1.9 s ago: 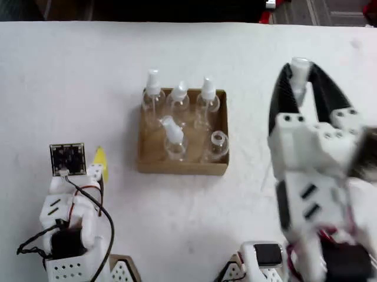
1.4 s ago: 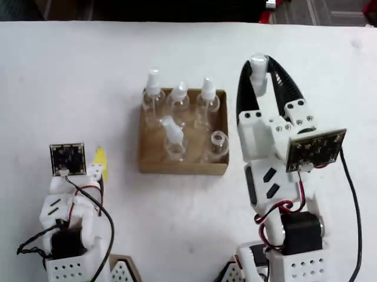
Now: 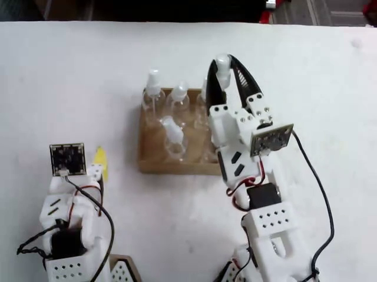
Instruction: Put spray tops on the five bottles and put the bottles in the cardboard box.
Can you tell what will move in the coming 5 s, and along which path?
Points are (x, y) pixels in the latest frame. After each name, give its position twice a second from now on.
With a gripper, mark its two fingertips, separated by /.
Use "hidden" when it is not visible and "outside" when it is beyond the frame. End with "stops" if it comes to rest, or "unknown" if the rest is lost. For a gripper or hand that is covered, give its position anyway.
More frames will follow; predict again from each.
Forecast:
white spray top: (223, 72) (235, 67) (233, 71) (229, 85) (226, 100) (223, 114) (220, 129) (219, 127) (218, 122) stops
left gripper: (83, 149)/(99, 146) (83, 149)/(99, 146) (83, 149)/(99, 146) (83, 149)/(99, 145) (83, 148)/(99, 145) (83, 148)/(99, 144) (83, 148)/(99, 144) (83, 148)/(99, 144) (80, 148)/(96, 144) (66, 145)/(80, 142) (51, 142)/(64, 140)
right gripper: (214, 59)/(230, 55) (226, 55)/(242, 51) (224, 59)/(239, 55) (220, 74)/(235, 70) (217, 88)/(232, 84) (213, 101)/(230, 97) (209, 114)/(227, 110) (215, 117)/(237, 111) (225, 120)/(250, 113) (247, 140)/(267, 134) (268, 160)/(283, 155)

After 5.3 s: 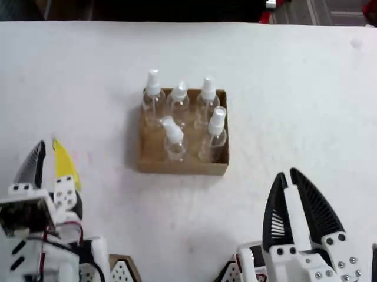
left gripper: (42, 140)/(54, 139) (77, 158)/(90, 157) (93, 171)/(105, 170) (99, 187)/(110, 186) (100, 190)/(111, 190) stops
right gripper: (281, 172)/(293, 168) (249, 165)/(259, 163) (230, 170)/(239, 169) (227, 192)/(237, 190) (227, 196)/(237, 195) stops

